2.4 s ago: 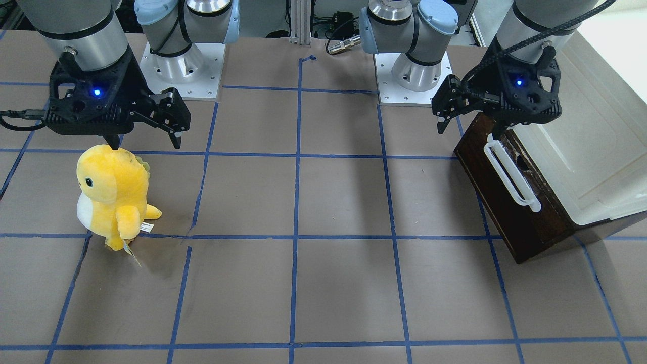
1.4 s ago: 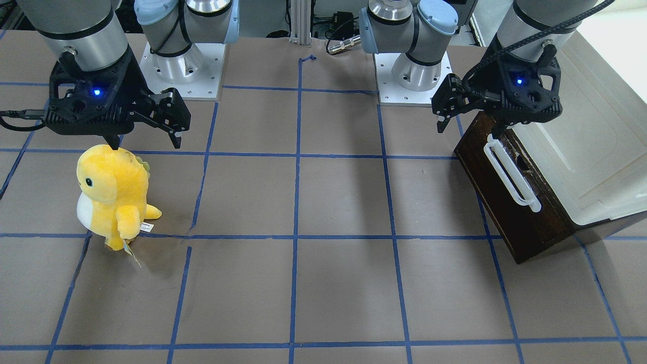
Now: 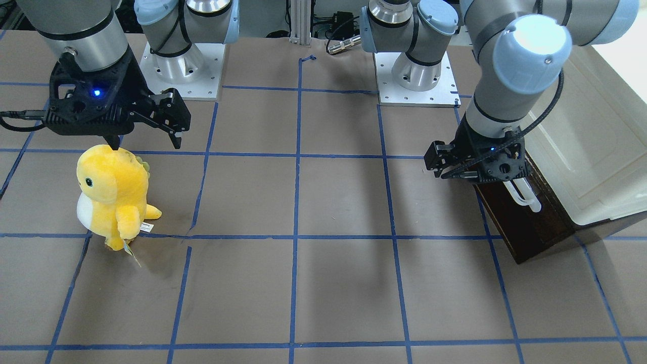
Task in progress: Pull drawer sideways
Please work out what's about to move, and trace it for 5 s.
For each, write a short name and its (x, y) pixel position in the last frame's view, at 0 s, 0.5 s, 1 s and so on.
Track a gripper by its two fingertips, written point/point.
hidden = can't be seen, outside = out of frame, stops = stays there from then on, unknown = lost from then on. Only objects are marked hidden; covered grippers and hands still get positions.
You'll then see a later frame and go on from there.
robot's left gripper: (480, 168)/(437, 175) (484, 172)/(442, 181) (488, 176)/(448, 188) (497, 180)/(460, 196) (502, 183)/(466, 201) (505, 184)/(469, 203) (512, 183)/(476, 203) (516, 180)/(481, 200) (511, 176)/(478, 195) (509, 178)/(484, 193) (507, 177)/(485, 190)

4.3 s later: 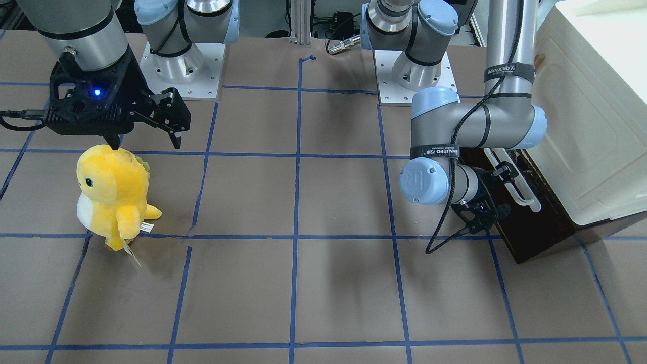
robot's left gripper: (510, 177)/(483, 194) (508, 178)/(485, 191) (509, 174)/(487, 187) (511, 173)/(491, 185) (510, 174)/(495, 183) (509, 175)/(497, 182) stops

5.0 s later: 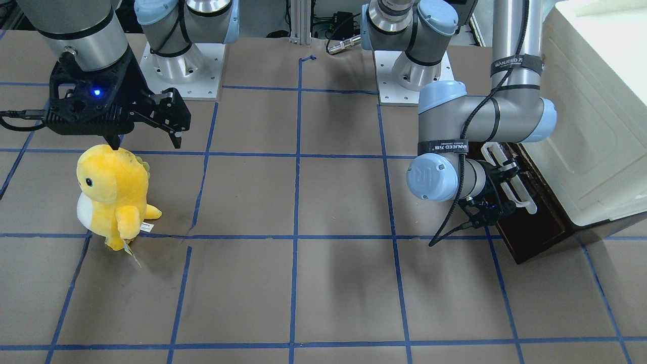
dark wooden drawer with white handle: (553, 173) (551, 174) (547, 174) (539, 175) (533, 177) (527, 178) (521, 180) (514, 181) (508, 182) (503, 184) (498, 185)
robot's left gripper: (505, 177)/(499, 180) (503, 178)/(497, 181) (497, 179)/(491, 182) (493, 179)/(486, 182) (487, 180)/(481, 183) (481, 181)/(475, 184) (475, 182)/(469, 186) (467, 184)/(461, 188) (459, 187)/(454, 190) (454, 186)/(448, 189) (464, 181)/(442, 194)

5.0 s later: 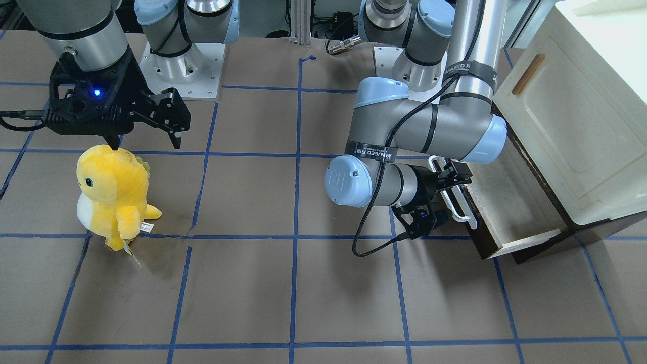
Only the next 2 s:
robot's left gripper: (465, 180)/(441, 195) (464, 168)/(426, 189) (457, 158)/(410, 174) (467, 148)/(416, 159) (482, 137)/(429, 135)

